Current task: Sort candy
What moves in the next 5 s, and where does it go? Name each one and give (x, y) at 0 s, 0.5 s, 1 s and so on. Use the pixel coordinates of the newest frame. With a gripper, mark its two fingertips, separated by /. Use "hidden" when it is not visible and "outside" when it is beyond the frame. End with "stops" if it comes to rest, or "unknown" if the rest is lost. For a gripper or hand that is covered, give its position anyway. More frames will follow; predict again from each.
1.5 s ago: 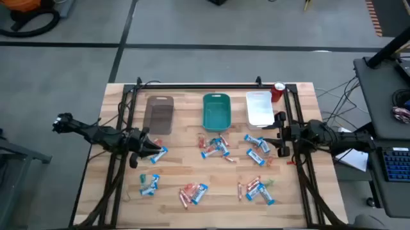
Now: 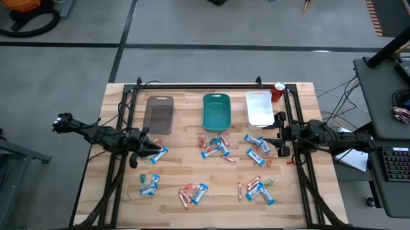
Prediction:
robot's left gripper: (161, 149)/(160, 152) (162, 144)/(161, 147) (166, 143)/(166, 146) (175, 137)/(175, 140) (166, 154)/(168, 156) (157, 158)/(162, 163) (155, 151)/(161, 157) (157, 153)/(161, 157) (164, 160)/(164, 160) (170, 163)/(170, 163) (173, 161)/(175, 164)
robot's right gripper: (261, 139)/(260, 130) (261, 139)/(260, 130) (262, 135)/(261, 127) (265, 131)/(262, 126) (266, 131)/(262, 126) (265, 132)/(262, 126) stops

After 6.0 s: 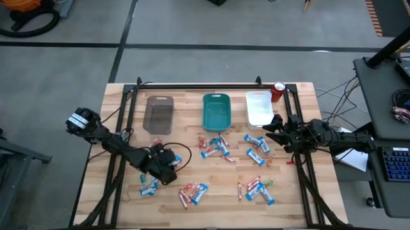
blue wrapped candy bar: (172, 162) (174, 162) (179, 164) (180, 165) (180, 165) (181, 164) (180, 159) (177, 152) (174, 144) hidden hidden
robot's left gripper: (173, 158)/(176, 164) (176, 161)/(176, 161) (181, 163)/(181, 163) (180, 160)/(181, 162) (179, 160)/(182, 170) (177, 159)/(181, 167) (178, 163)/(179, 166) (178, 160)/(178, 160) (176, 150)/(176, 150) (155, 115)/(155, 115) (153, 112)/(154, 112)

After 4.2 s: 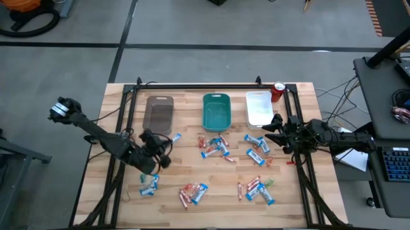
blue wrapped candy bar: (173, 141) hidden hidden hidden (161, 124) stops
pink candy roll: (229, 160) (229, 160) (229, 160) (229, 160) (229, 160) (229, 160) (229, 160) hidden hidden hidden (212, 134)
robot's left gripper: (171, 139)/(171, 139) (152, 113)/(152, 113) (155, 110)/(156, 112) (173, 124)/(174, 127) (175, 138)/(175, 140) stops
robot's right gripper: (262, 136)/(260, 129) (262, 136)/(260, 129) (262, 135)/(260, 129) (261, 127)/(259, 124) (249, 132)/(252, 129) (237, 148)/(242, 143) (228, 163)/(231, 156) (228, 163)/(231, 158) (230, 161)/(230, 160) (211, 156)/(211, 155) (210, 134)/(210, 132)

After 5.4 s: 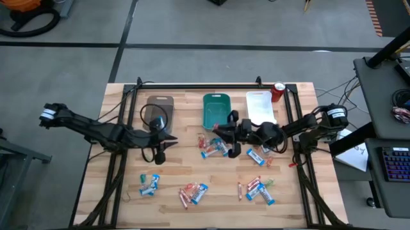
pink candy roll: (215, 128) (216, 128) (215, 128) (214, 123) (219, 110) (218, 111) (216, 119) stops
robot's left gripper: (177, 139)/(178, 142) (179, 139)/(179, 142) (179, 139)/(179, 142) (179, 139)/(179, 142) (179, 139)/(179, 141) (179, 139)/(180, 141) (179, 139)/(180, 141) (166, 147)/(167, 149) (159, 147)/(161, 149) (156, 146)/(160, 150) (156, 145)/(159, 149)
robot's right gripper: (213, 129)/(213, 127) (214, 130)/(214, 129) (213, 131)/(213, 130) (212, 121)/(212, 120) (221, 110)/(223, 110) (218, 112)/(220, 111) (215, 115)/(221, 111) (208, 144)/(211, 137) (210, 149)/(212, 142) stops

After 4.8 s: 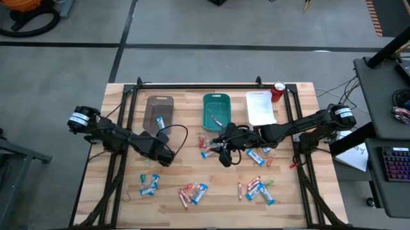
red wrapped hard candy: hidden hidden (176, 157) (187, 158) (195, 159) (199, 154) (207, 138) hidden hidden hidden hidden
robot's left gripper: (155, 145)/(159, 149) (158, 148)/(158, 148) (174, 157)/(174, 157) (185, 159)/(185, 159) (193, 159)/(193, 159) (195, 157)/(195, 158) (190, 134)/(191, 140) (186, 126)/(188, 132) (186, 127)/(187, 133) (184, 132)/(187, 137) (190, 140)/(193, 144)
robot's right gripper: (211, 149)/(213, 142) (211, 150)/(213, 143) (209, 158)/(209, 149) (198, 161)/(197, 152) (197, 162)/(197, 153) (198, 157)/(198, 156) (213, 125)/(213, 125) (257, 102)/(258, 102) (255, 104)/(258, 103) (245, 106)/(251, 103) (238, 120)/(243, 115)

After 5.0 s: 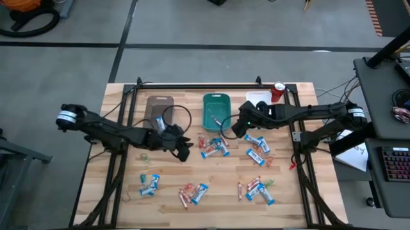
red wrapped hard candy: (204, 143) (204, 143) (204, 143) (204, 143) (205, 141) (210, 128) (211, 111) (215, 111) (220, 117) (223, 117) (224, 117)
robot's left gripper: (190, 140)/(193, 144) (199, 143)/(202, 146) (199, 143)/(202, 146) (200, 146)/(200, 146) (199, 145)/(199, 145) (210, 126)/(210, 126) (210, 111)/(210, 111) (214, 115)/(214, 115) (219, 120)/(219, 120) (222, 123)/(222, 123) (223, 120)/(223, 120)
robot's right gripper: (238, 120)/(243, 115) (238, 121)/(242, 116) (238, 121)/(242, 116) (238, 122)/(242, 116) (239, 123)/(242, 117) (233, 129)/(235, 123) (237, 130)/(240, 124) (234, 118)/(236, 112) (224, 118)/(226, 113) stops

